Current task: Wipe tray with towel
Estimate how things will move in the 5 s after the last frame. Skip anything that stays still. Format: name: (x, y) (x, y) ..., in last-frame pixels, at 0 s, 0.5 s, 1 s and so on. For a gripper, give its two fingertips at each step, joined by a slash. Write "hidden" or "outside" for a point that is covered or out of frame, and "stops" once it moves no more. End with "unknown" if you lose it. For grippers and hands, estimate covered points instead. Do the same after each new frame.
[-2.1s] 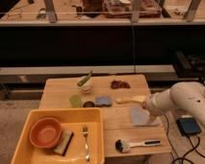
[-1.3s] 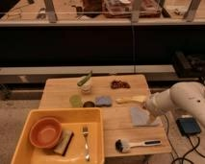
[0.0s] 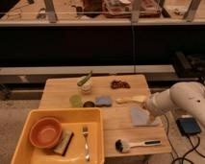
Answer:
grey-blue towel: (144, 116) (144, 116) (144, 116) (144, 116) (144, 116) (144, 116) (144, 116) (144, 116) (143, 117) (142, 118) (140, 115)
robot's right gripper: (146, 120)/(129, 102) (146, 120)/(129, 102) (146, 120)/(129, 102) (146, 117)/(129, 100) (145, 115)/(129, 100) (145, 115)/(128, 100) (153, 122)/(136, 108) (154, 125)/(137, 112) (146, 124)/(139, 118) (145, 122)/(142, 119) (143, 119)/(140, 117)

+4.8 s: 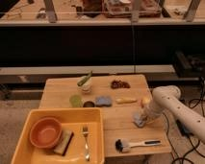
grey-blue towel: (141, 119) (138, 111) (126, 102) (101, 107) (91, 116) (83, 121) (72, 130) (76, 136) (82, 137) (87, 137) (84, 122)
robot's right gripper: (144, 121)/(141, 119) (142, 113)/(139, 111) (130, 105)/(127, 103) (108, 109)/(104, 107) (96, 119)/(92, 119) (93, 121)/(88, 120) (76, 130)/(72, 131) (80, 136)/(76, 136) (87, 143)/(82, 143) (93, 138)/(89, 138) (89, 122)/(85, 121)

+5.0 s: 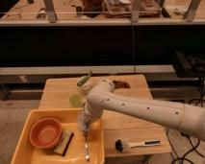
grey-blue towel: (84, 122) (70, 124) (70, 142) (77, 149) (84, 140) (80, 131) (73, 127) (67, 141) (72, 150) (85, 141) (80, 131)
robot's right gripper: (89, 122)/(85, 121) (77, 123)/(72, 123) (72, 144)/(67, 145) (83, 151)/(78, 152) (91, 141)/(87, 141) (84, 130)/(80, 131) (79, 124)/(74, 124) (74, 137)/(69, 138) (77, 152)/(73, 153) (92, 141)/(87, 141) (84, 131)/(80, 131)

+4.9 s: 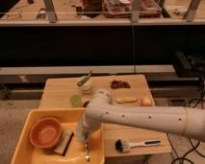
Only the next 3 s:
grey-blue towel: (82, 131) (68, 130) (65, 145) (76, 150) (83, 141) (77, 137) (69, 135)
robot's right gripper: (88, 132)/(83, 132) (74, 129)/(70, 129) (71, 143)/(66, 144) (77, 152)/(73, 153) (90, 141)/(86, 141) (82, 129)/(78, 129) (73, 136)/(69, 137)

